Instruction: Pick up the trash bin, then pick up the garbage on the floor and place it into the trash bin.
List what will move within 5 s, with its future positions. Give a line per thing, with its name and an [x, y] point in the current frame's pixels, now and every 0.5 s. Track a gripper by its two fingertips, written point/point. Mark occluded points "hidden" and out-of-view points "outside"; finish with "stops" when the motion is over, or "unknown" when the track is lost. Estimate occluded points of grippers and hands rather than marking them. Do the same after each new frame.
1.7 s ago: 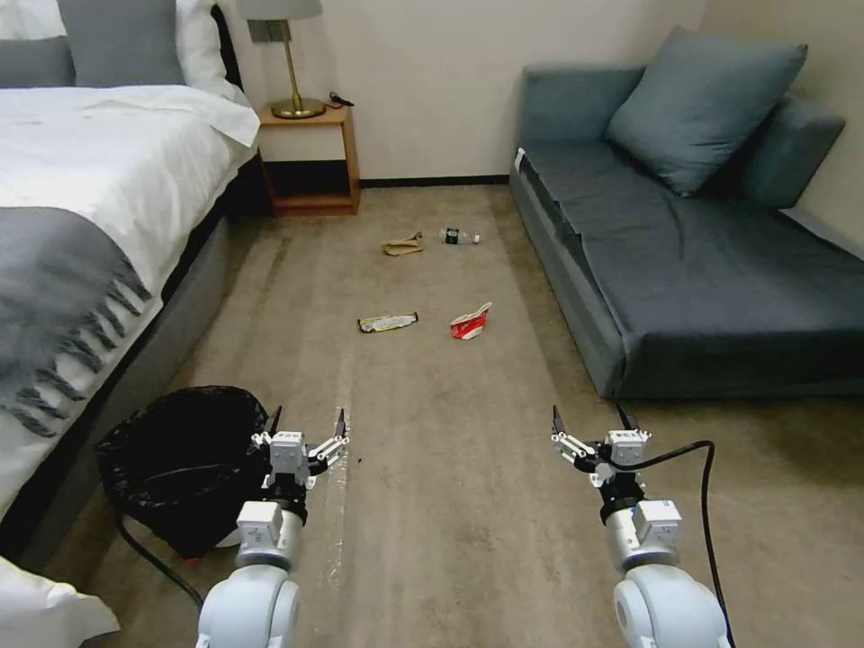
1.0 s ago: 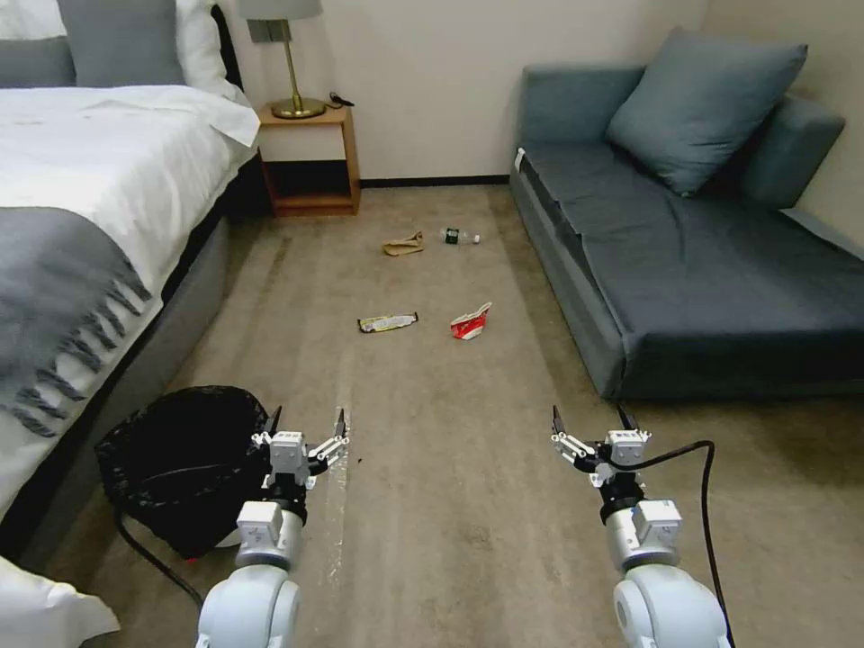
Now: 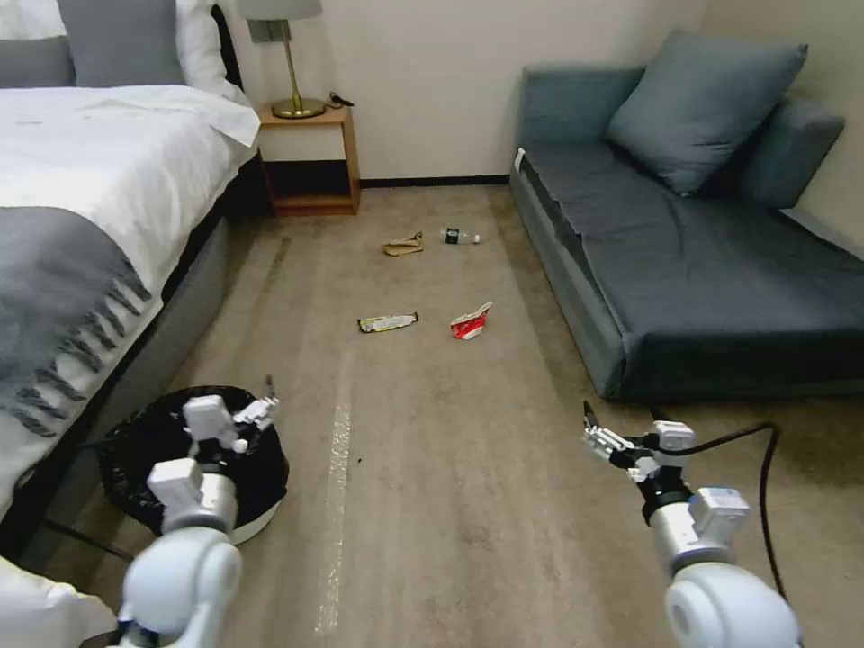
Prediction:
trash bin with black liner: [192, 471] [192, 471] [192, 471] [192, 471] [192, 471] [192, 471] [192, 471] [192, 471] [192, 472] [189, 466] [179, 450]
robot's left gripper: [205, 389]/[269, 378] [150, 362]/[215, 345] [112, 348]/[179, 327] [86, 366]/[154, 341] [86, 417]/[151, 390] [90, 465]/[152, 435] [95, 484]/[155, 452] [101, 491]/[157, 459] [122, 488]/[145, 474] [127, 479]/[136, 473] [108, 443]/[113, 441]
robot's right gripper: [653, 407]/[588, 403] [655, 403]/[592, 399] [641, 398]/[583, 394] [641, 394]/[583, 390] [638, 393]/[582, 389] [637, 394]/[582, 390] [636, 390]/[580, 387] [637, 388]/[580, 386] [634, 385]/[578, 382] stops

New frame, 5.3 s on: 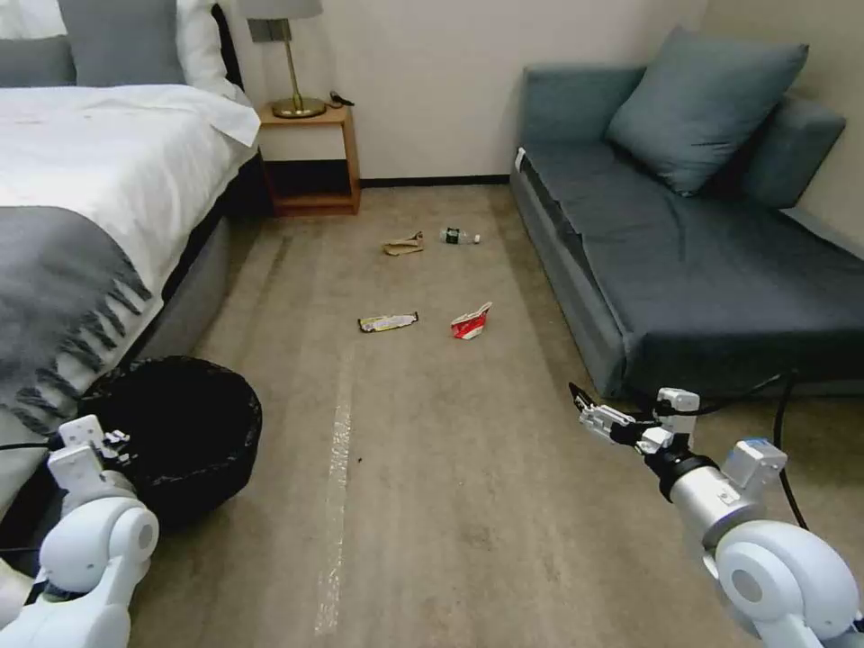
yellow and silver snack wrapper: [387, 323] [387, 323] [389, 324] [389, 332] [386, 340] [385, 354] [382, 370] [379, 390] [375, 416] [371, 445] [368, 479]
red and white wrapper: [470, 323] [470, 323] [471, 324] [473, 333] [473, 342] [474, 355] [475, 373] [478, 394] [481, 421] [483, 452] [488, 489]
robot's right gripper: [629, 388]/[574, 385] [625, 391]/[571, 390] [627, 392]/[572, 392] [627, 396]/[572, 395] [626, 398]/[570, 397] [624, 399]/[569, 399] [623, 400]/[568, 400] [622, 401]/[567, 402] stops

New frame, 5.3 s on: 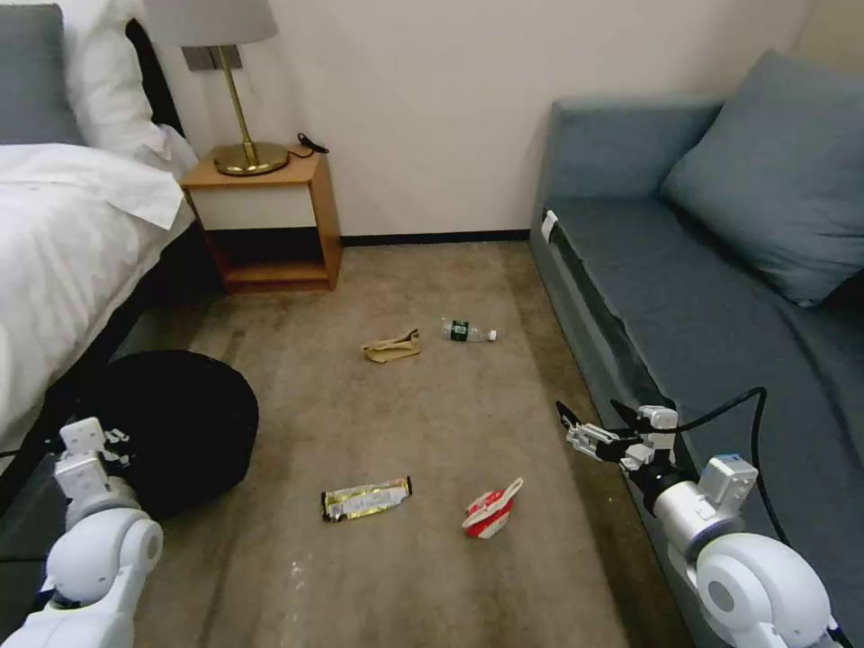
trash bin with black liner: [165, 433] [165, 428] [165, 423] [165, 418] [169, 411] [171, 407] stops
robot's left gripper: [95, 424]/[100, 422] [93, 422]/[98, 420] [90, 413]/[96, 412] [92, 405]/[97, 403] [96, 401]/[101, 399] stops
robot's right gripper: [615, 403]/[561, 404] [611, 401]/[557, 404] [612, 351]/[561, 366] [512, 324]/[477, 352] [409, 361]/[383, 397] [356, 431]/[338, 475] [362, 483]/[348, 530] [373, 489]/[362, 535] [384, 488]/[375, 529] [386, 499]/[381, 525] [389, 485]/[387, 497]

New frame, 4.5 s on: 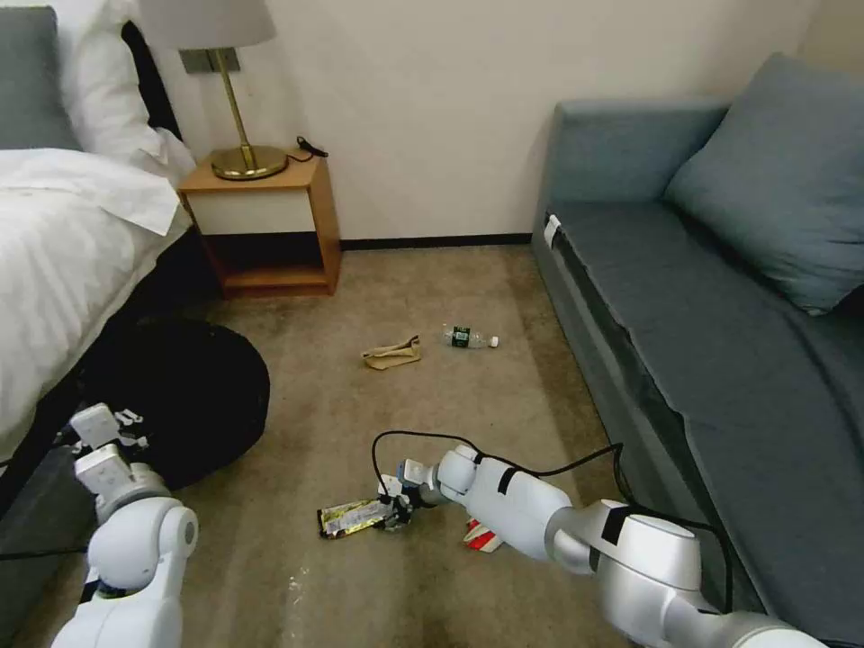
trash bin with black liner: [177, 405] [175, 405] [173, 408] [175, 408] [187, 399] [204, 392] [215, 393] [220, 395] [218, 397] [209, 398] [195, 398]
yellow and silver snack wrapper: [363, 514] [370, 497] [369, 496] [369, 414] [293, 339] [197, 336] [225, 355] [233, 371] [230, 399] [240, 430] [228, 429]
robot's left gripper: [102, 403]/[107, 400] [99, 403]/[104, 401] [99, 406]/[104, 403] [98, 406]/[103, 404] [119, 396]/[124, 394] [136, 389]/[140, 387] [155, 393]/[159, 391] [154, 396]/[159, 394] [154, 396]/[159, 394] [144, 398]/[148, 396] [123, 396]/[128, 394]
robot's right gripper: [386, 499]/[381, 525] [389, 485]/[387, 497] [386, 491]/[386, 492] [389, 415]/[389, 415] [344, 345]/[344, 345] [227, 357]/[227, 357] [278, 376]/[278, 376] [250, 371]/[228, 390] [260, 365]/[224, 405] [262, 349]/[226, 389] [379, 383]/[367, 430]

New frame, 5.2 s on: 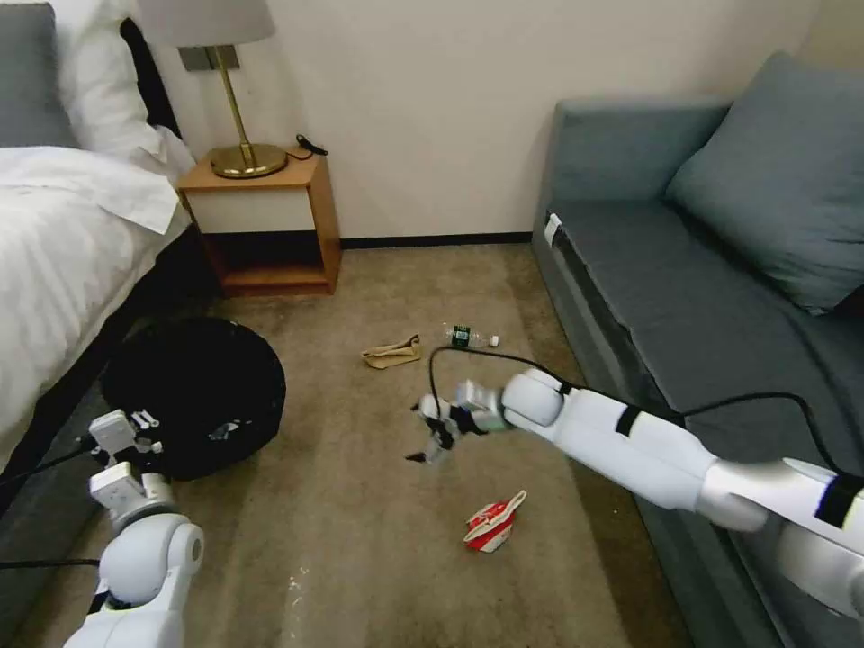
yellow and silver snack wrapper: [225, 431] [227, 431] [231, 433] [227, 437] [227, 437] [230, 436] [233, 433] [237, 432] [243, 435] [237, 437] [223, 436]
red and white wrapper: [493, 524] [493, 524] [493, 525] [493, 526] [489, 530] [399, 476] [286, 408] [225, 365] [249, 385] [223, 412] [189, 404]
robot's left gripper: [122, 398]/[127, 395] [124, 399]/[129, 396] [128, 403]/[133, 401] [124, 408]/[129, 406] [124, 408]/[129, 406] [123, 405]/[128, 402] [128, 403]/[133, 401] [134, 400]/[139, 398] [142, 401]/[146, 399] [139, 403]/[144, 401] [116, 403]/[121, 401]
robot's right gripper: [413, 410]/[408, 457] [462, 472]/[468, 525] [483, 501]/[491, 554] [478, 512]/[481, 541] [483, 526]/[483, 526] [441, 463]/[441, 463] [302, 358]/[302, 358] [211, 350]/[211, 350] [230, 362]/[221, 373] [214, 359]/[182, 397] [309, 304]/[262, 332]

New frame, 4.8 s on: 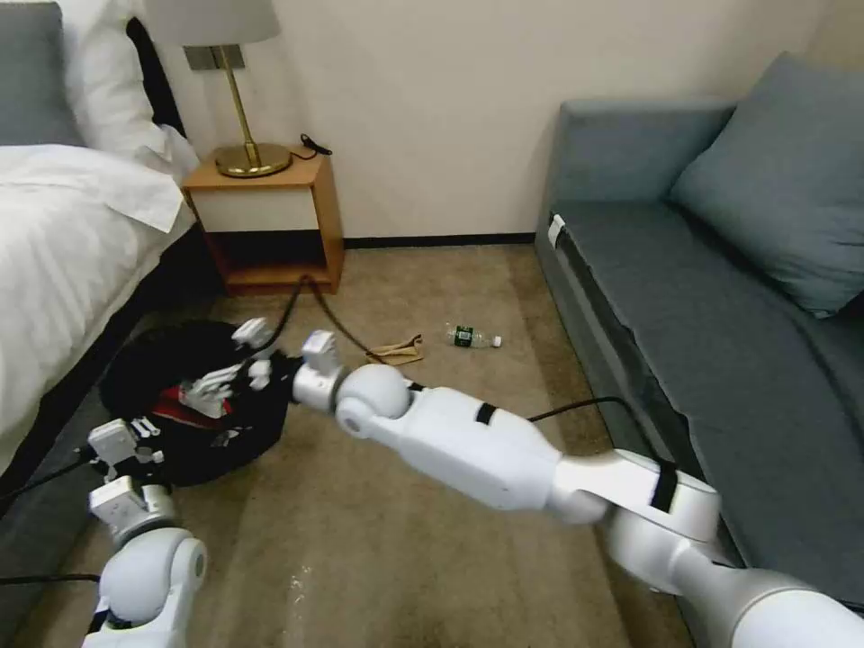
robot's right gripper: [225, 325]/[176, 366] [403, 326]/[359, 343] [437, 342]/[395, 355] [445, 338]/[403, 350] [444, 341]/[401, 354] [441, 342]/[398, 356] [439, 343]/[397, 357] [437, 345]/[395, 359] [420, 352]/[380, 374] [389, 374]/[367, 411] [379, 415]/[370, 457]

